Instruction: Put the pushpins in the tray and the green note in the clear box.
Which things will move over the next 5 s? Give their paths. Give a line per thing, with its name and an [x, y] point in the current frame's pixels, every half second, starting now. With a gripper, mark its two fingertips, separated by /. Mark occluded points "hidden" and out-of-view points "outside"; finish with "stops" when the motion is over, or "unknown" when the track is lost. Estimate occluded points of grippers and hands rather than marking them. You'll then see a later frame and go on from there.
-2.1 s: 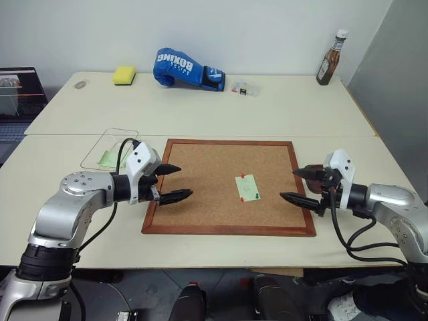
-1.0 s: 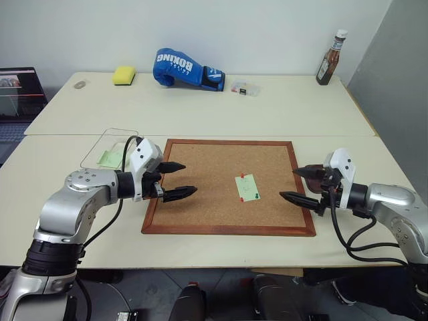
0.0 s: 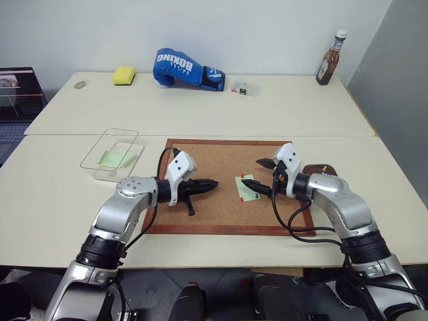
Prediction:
red pushpin: [243, 176] [243, 176] hidden hidden hidden hidden hidden hidden hidden hidden [324, 179]
left gripper: [218, 183]/[219, 184] [221, 189]/[221, 191] [221, 191]/[221, 192] stops
right gripper: [255, 161]/[241, 181] [244, 165]/[231, 183] [240, 168]/[231, 181] [237, 173]/[236, 175] [236, 167]/[235, 169] [263, 158]/[262, 160] [305, 157]/[304, 158] [322, 171]/[318, 174] [320, 166]/[306, 178] [282, 172]/[269, 193] [251, 186]/[243, 208]

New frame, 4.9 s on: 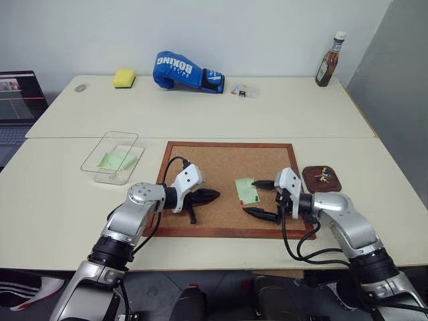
green pushpin: [257, 199] [257, 199] hidden hidden hidden hidden hidden [325, 173] stops
right gripper: [251, 184]/[242, 209] [251, 193]/[247, 207] [251, 196]/[251, 198] [250, 180]/[250, 182] [292, 163]/[291, 165] [322, 159]/[321, 160] [319, 169]/[314, 172] [311, 167]/[294, 178] [259, 184]/[249, 204] [247, 190]/[241, 203] [235, 197]/[234, 201]

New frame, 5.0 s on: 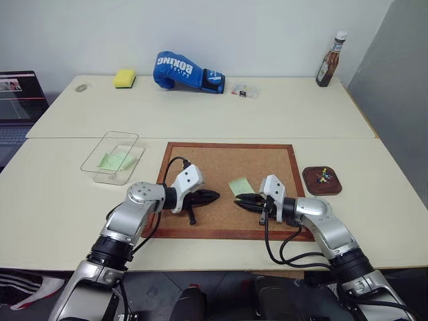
red pushpin: hidden hidden hidden hidden [245, 172] [245, 183] hidden hidden hidden hidden hidden
green paper note: [243, 191] [243, 191] [243, 177] [249, 167] [251, 164] [247, 166] [245, 167] [244, 170] [243, 180] [249, 179] [267, 172]
left gripper: [220, 195]/[220, 196] [221, 195]/[221, 196] [222, 195]/[222, 196] [241, 183]/[242, 184] [241, 167]/[240, 179] [249, 157]/[246, 178] [252, 164]/[250, 173] [252, 170]/[251, 172] [250, 178]/[250, 179] [257, 179]/[257, 181] [273, 173]/[273, 174]
right gripper: [235, 197]/[234, 201] [235, 199]/[235, 201] [239, 179]/[238, 181] [242, 173]/[242, 176] [243, 170]/[243, 173] [241, 180]/[241, 184] [240, 180]/[240, 184] [238, 180]/[238, 184] [249, 172]/[248, 175] [291, 144]/[290, 146] [330, 163]/[328, 165]

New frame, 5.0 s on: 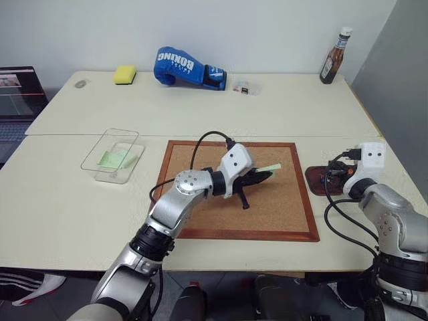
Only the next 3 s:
green paper note: [267, 172] [267, 179] [267, 180] [244, 174] [187, 156] [130, 138] [107, 136]
left gripper: [273, 173]/[273, 174] [272, 180]/[272, 181] [272, 181]/[272, 182] [248, 175]/[248, 176] [190, 156]/[191, 157] [132, 138]/[133, 138] [110, 136]/[112, 136]
right gripper: [330, 163]/[328, 165] [325, 170]/[322, 172] [335, 166]/[315, 168] [327, 161]/[301, 167] [295, 153]/[273, 168] [263, 146]/[245, 168] [251, 142]/[234, 169]

